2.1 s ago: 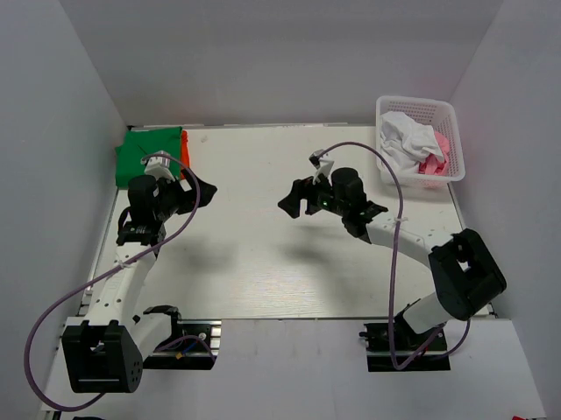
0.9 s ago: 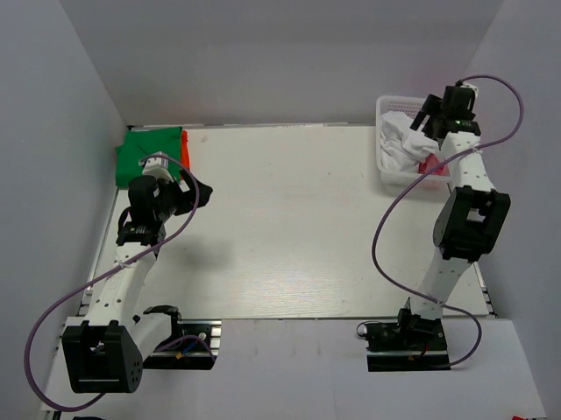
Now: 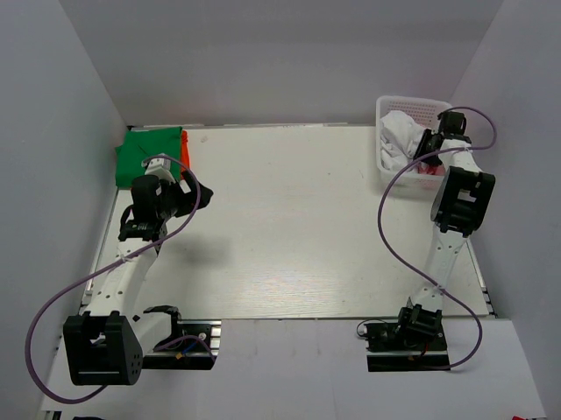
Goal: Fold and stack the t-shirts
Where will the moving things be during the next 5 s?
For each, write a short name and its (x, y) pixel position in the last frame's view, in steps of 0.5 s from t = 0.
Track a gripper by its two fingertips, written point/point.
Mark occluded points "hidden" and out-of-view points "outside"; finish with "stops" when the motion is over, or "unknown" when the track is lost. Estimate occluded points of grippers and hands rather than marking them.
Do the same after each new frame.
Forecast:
pink t-shirt: (433, 157) (435, 149) (417, 128) (393, 123) (359, 148) (324, 173) (305, 186) (305, 186) (306, 186) (309, 183) (312, 178)
white t-shirt: (406, 142) (407, 137) (394, 115) (371, 113) (332, 150) (292, 188) (270, 209) (270, 209) (271, 201) (279, 159) (309, 90)
robot's right gripper: (415, 160)/(423, 162) (426, 137)/(428, 138) (443, 67)/(445, 67) (361, 71)/(362, 70) (285, 164)/(299, 160) (284, 175)/(306, 166) (262, 188)/(279, 168) (256, 191)/(264, 178) (249, 164)/(249, 164) (268, 76)/(268, 76) outside

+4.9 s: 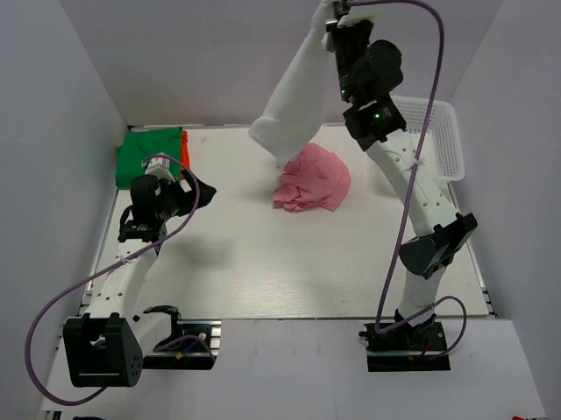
white t-shirt: (296, 96) (362, 94) (426, 99) (436, 115) (427, 136) (422, 145) stops
robot's left gripper: (193, 198)/(214, 189) (194, 199)/(215, 190) (196, 203)/(217, 194) (196, 205)/(217, 195) (197, 206)/(218, 196) (196, 206)/(218, 196) (196, 205)/(217, 196) (209, 198)/(229, 190) (261, 199)/(280, 199) (272, 201)/(275, 201) (272, 198)/(272, 198)
robot's right gripper: outside outside (502, 8)/(502, 8) (511, 30)/(511, 30) (460, 85)/(460, 85) (428, 136)/(428, 136) (407, 146)/(428, 153) (409, 93)/(438, 99) (331, 186)/(356, 187) (328, 193)/(352, 196) (326, 200)/(350, 204)

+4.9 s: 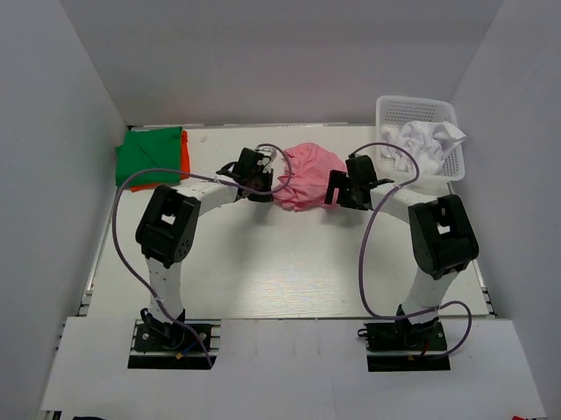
pink t-shirt: (312, 178) (309, 177) (312, 172) (316, 167) (309, 184) (302, 208) (300, 214) (300, 214) (299, 214) (292, 210) (297, 205)
robot's left gripper: (273, 199)/(273, 199) (275, 188)/(275, 188) (244, 136)/(244, 136) (203, 115)/(203, 115) (217, 112)/(217, 112) (200, 191)/(224, 182) (233, 195)/(258, 191) (248, 209)/(265, 208) (255, 205)/(255, 205) (249, 206)/(249, 206) (235, 206)/(235, 206)
robot's right gripper: (326, 201)/(350, 205) (328, 196)/(328, 196) (343, 139)/(343, 139) (365, 111)/(365, 111) (327, 113)/(327, 113) (299, 180)/(317, 175) (315, 208)/(337, 205) (274, 248)/(291, 230) (260, 253)/(271, 239) (283, 224)/(283, 224) (359, 174)/(359, 174)

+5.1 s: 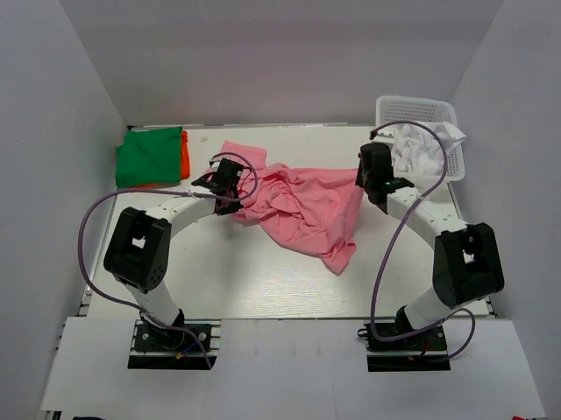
pink t-shirt: (298, 204) (295, 207) (286, 208) (286, 208) (286, 208) (286, 208) (284, 200) (279, 174) (266, 167) (272, 202) (276, 217)
robot's left gripper: (231, 209)/(231, 209) (208, 206)/(208, 206) (201, 215)/(228, 206) (252, 226)/(278, 231) (255, 229)/(255, 229) (252, 212)/(252, 212) (242, 199)/(242, 199) (184, 128)/(184, 128) (121, 90)/(121, 90) (173, 58)/(173, 58) (208, 141)/(231, 138)
robot's right gripper: (366, 174)/(366, 174) (381, 167)/(381, 167) (351, 167)/(377, 170) (342, 201)/(366, 207) (343, 211)/(367, 216) (338, 249)/(359, 251) (338, 242)/(338, 242) (386, 147)/(386, 147) (437, 127)/(437, 127) (416, 121)/(416, 121) (344, 177)/(364, 177)

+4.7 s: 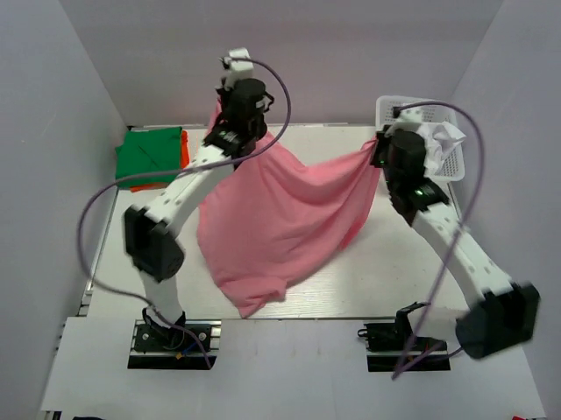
robot's left gripper: (223, 93)/(223, 93) (209, 144)/(233, 141) (230, 195)/(256, 192) (254, 255)/(280, 258) (248, 249)/(275, 252) (244, 254)/(271, 256) (248, 272)/(273, 275) (254, 282)/(266, 283) (257, 285)/(260, 285) (257, 286)/(257, 286) (255, 289)/(255, 289)
robot's right gripper: (379, 141)/(379, 141) (336, 176)/(361, 176) (338, 209)/(363, 211) (341, 226)/(358, 229) (318, 202)/(318, 202) (281, 193)/(299, 189) (331, 210)/(352, 210) (335, 206)/(347, 206) (340, 202)/(340, 202) (360, 211)/(360, 211) (388, 196)/(388, 196)

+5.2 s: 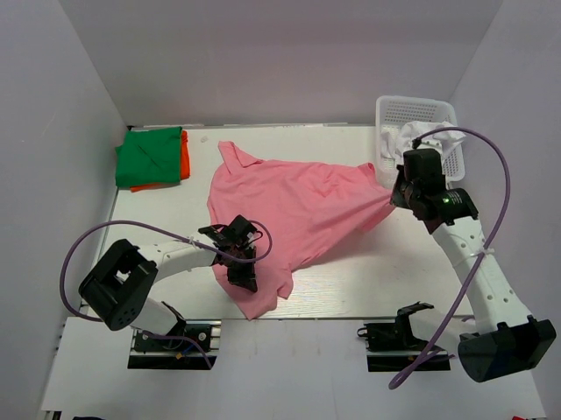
pink t-shirt: (283, 217) (299, 226) (295, 232) (295, 234) (294, 233) (278, 205) (276, 199) stops
robot's left gripper: (255, 289)/(255, 289) (241, 291)/(241, 291) (232, 262)/(232, 262) (234, 191)/(251, 189) (225, 182)/(238, 178) (207, 160)/(219, 154) (206, 156)/(228, 148) (210, 233)/(234, 220) (203, 290)/(225, 273) (222, 275)/(222, 275) (215, 273)/(215, 273)
robot's right gripper: (399, 194)/(399, 194) (422, 237)/(430, 241) (392, 215)/(422, 227) (329, 188)/(354, 190) (321, 181)/(344, 184) (312, 158)/(335, 161) (310, 153)/(333, 151) (323, 182)/(347, 185) (325, 178)/(349, 182) (338, 192)/(362, 199) (359, 233)/(382, 240)

